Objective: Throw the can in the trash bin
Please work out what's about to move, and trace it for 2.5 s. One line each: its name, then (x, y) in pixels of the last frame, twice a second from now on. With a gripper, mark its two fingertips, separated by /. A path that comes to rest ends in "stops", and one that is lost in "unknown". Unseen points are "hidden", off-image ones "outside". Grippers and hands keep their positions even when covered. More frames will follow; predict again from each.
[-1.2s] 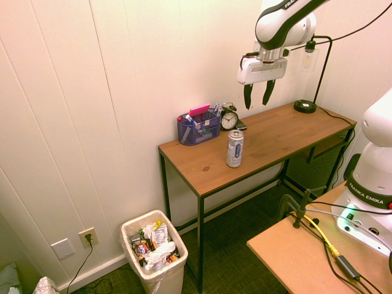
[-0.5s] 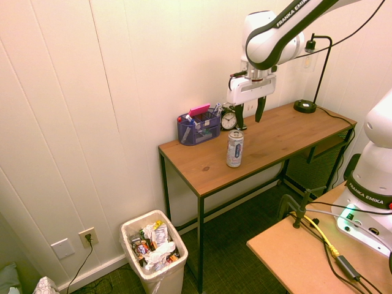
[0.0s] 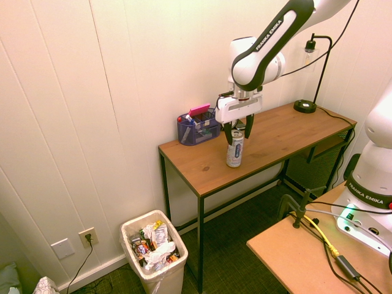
silver and blue drink can: (235, 149) (235, 149) (235, 149) (231, 147) (209, 153) (175, 164)
robot gripper: (230, 145)/(247, 138) (229, 146)/(245, 139) (230, 146)/(244, 139) (227, 147)/(238, 140) (205, 156)/(216, 145) (170, 169)/(181, 156)

